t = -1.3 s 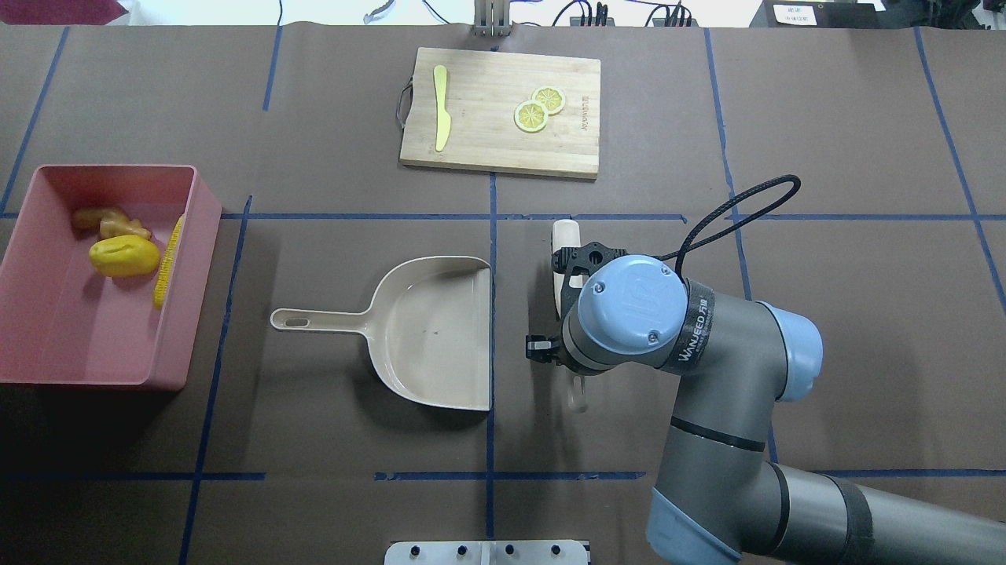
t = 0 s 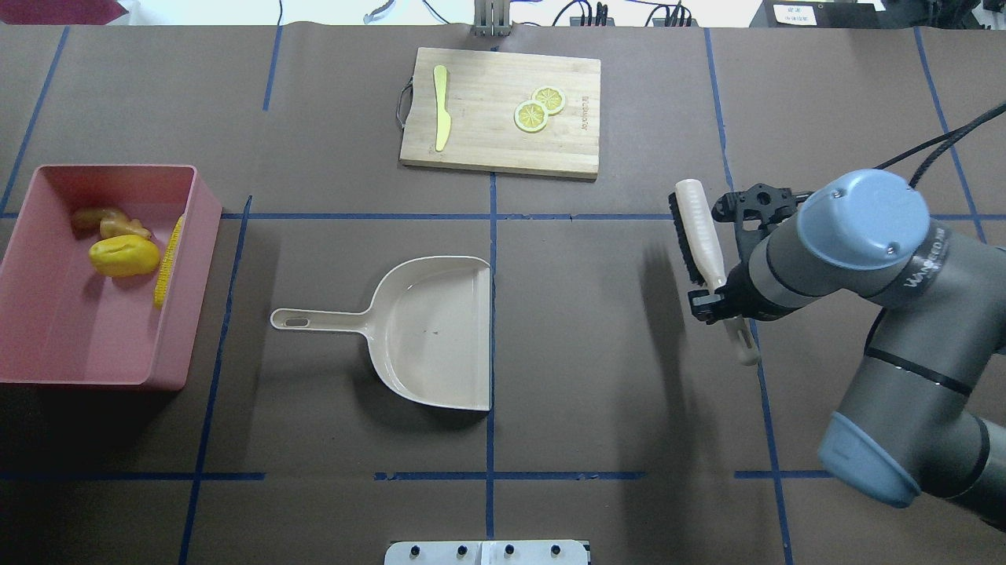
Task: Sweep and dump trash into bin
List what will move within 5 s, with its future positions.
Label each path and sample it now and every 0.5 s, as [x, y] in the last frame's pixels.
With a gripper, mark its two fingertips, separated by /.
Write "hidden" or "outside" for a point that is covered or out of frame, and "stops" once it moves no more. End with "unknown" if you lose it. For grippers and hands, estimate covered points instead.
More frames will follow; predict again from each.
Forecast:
white hand brush with black bristles: [707, 259] [900, 279] [943, 299] [966, 315] [964, 322] [963, 329] stops
robot's right gripper: [744, 316]/[761, 314] [905, 336]/[923, 334] [955, 362]/[972, 361] [967, 374]/[984, 374] [952, 369]/[1001, 369] [986, 346]/outside outside outside outside outside outside

